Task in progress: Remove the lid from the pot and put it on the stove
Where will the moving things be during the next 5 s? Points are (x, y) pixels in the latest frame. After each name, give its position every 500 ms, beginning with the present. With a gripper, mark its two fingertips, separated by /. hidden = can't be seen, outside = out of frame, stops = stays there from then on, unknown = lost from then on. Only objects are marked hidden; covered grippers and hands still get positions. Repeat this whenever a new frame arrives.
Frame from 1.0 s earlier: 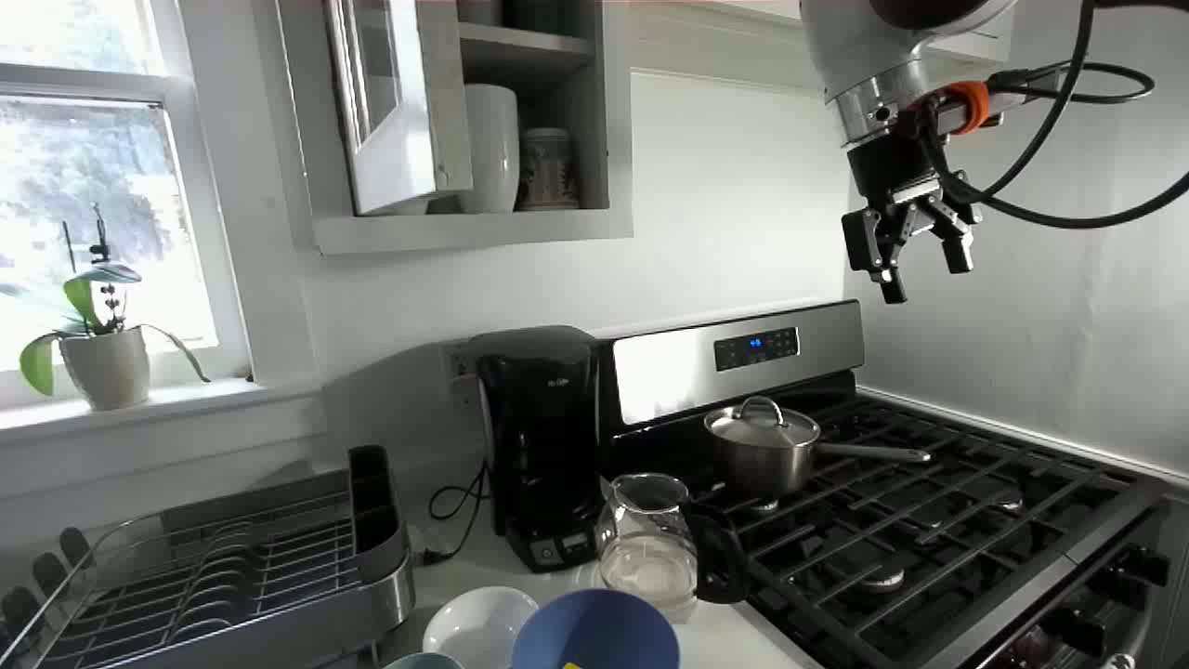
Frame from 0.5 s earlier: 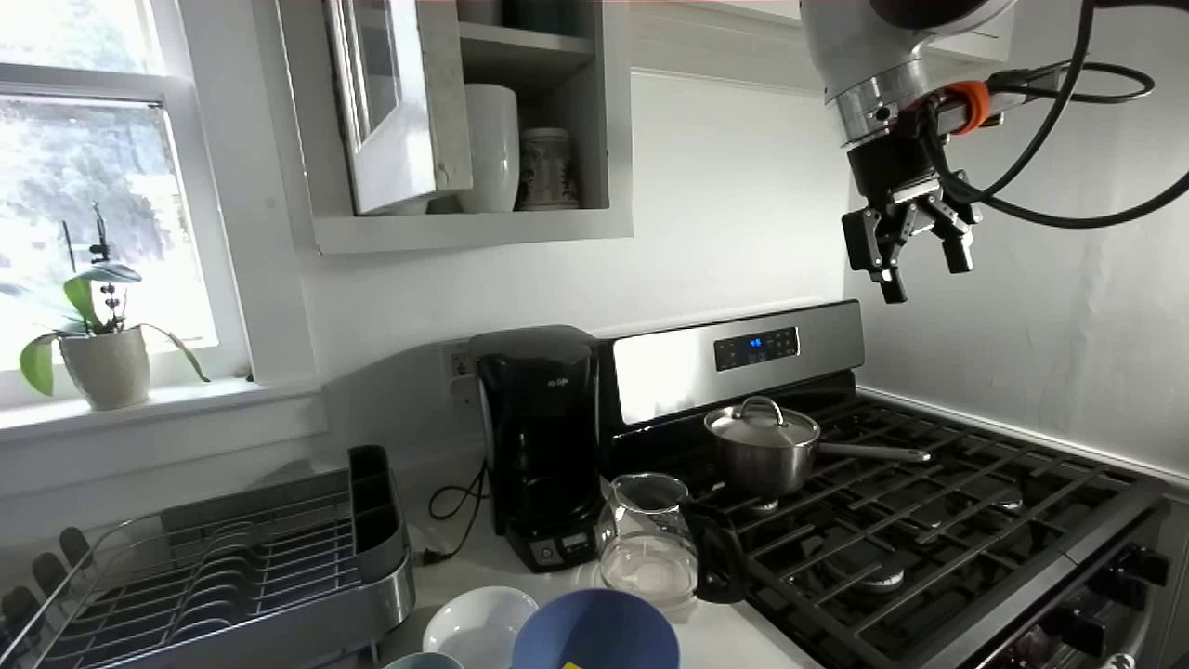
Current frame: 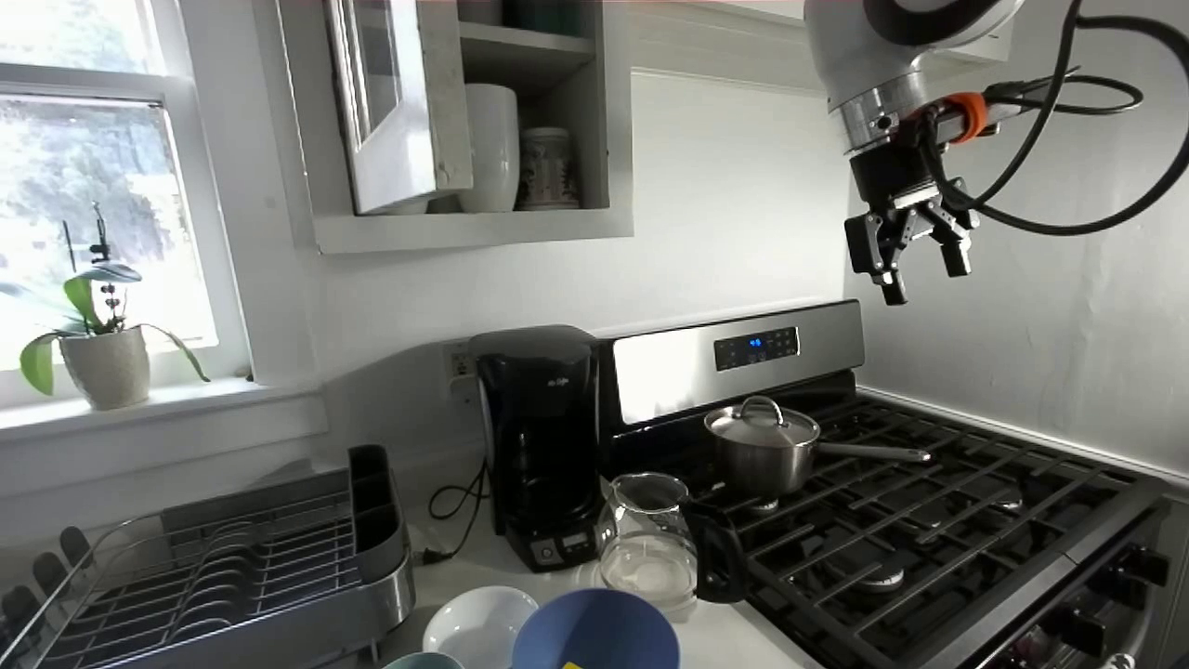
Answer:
steel pot lid: (760, 422) (760, 422) (760, 422) (760, 422) (760, 422) (760, 422) (760, 422) (760, 421) (774, 405) (823, 379) (908, 384)
gripper: (957, 275)/(899, 302) (957, 310)/(921, 334) (933, 350)/(905, 373) (902, 350)/(875, 372) (818, 360)/(792, 380) (781, 375)/(758, 394) (774, 400)/(756, 415) (769, 411)/(763, 415) (777, 392)/(772, 395) (832, 365)/(827, 367) (921, 371)/(913, 372)

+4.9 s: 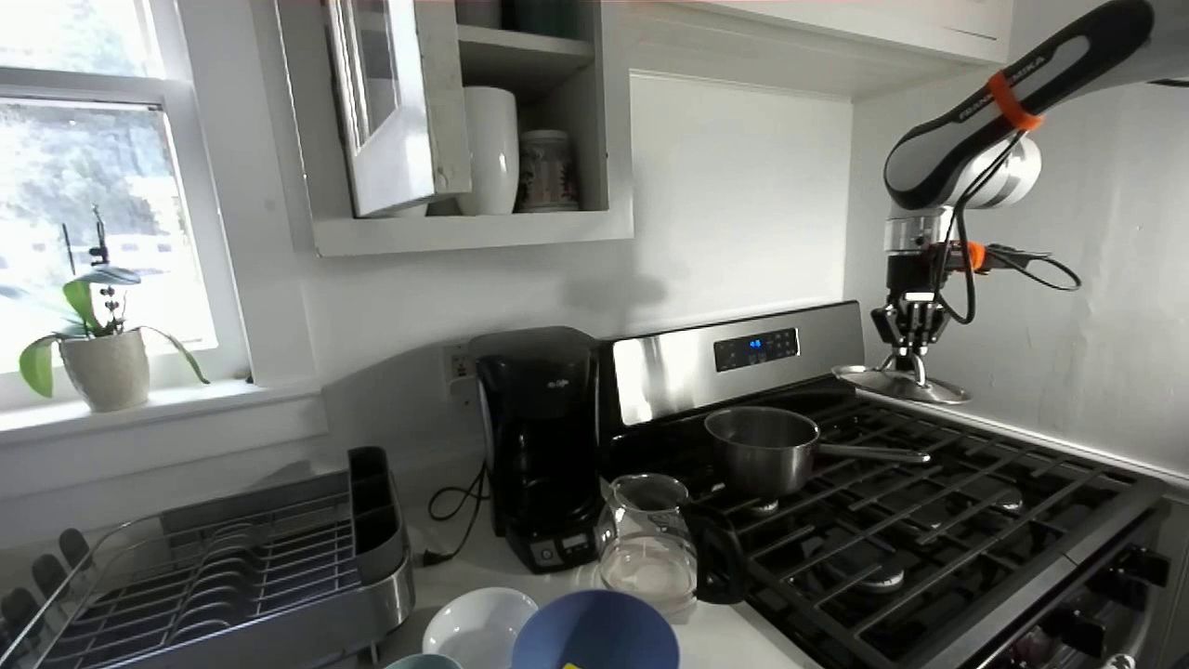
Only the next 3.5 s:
steel pot lid: (901, 381) (949, 401) (968, 431) (953, 460) (937, 482) (930, 491) stops
gripper: (912, 369)/(905, 370) (959, 390)/(949, 390) (976, 418)/(966, 418) (961, 450)/(951, 450) (943, 470)/(933, 470) (936, 478)/(925, 478) (947, 461)/(906, 463) (945, 376)/(903, 389)

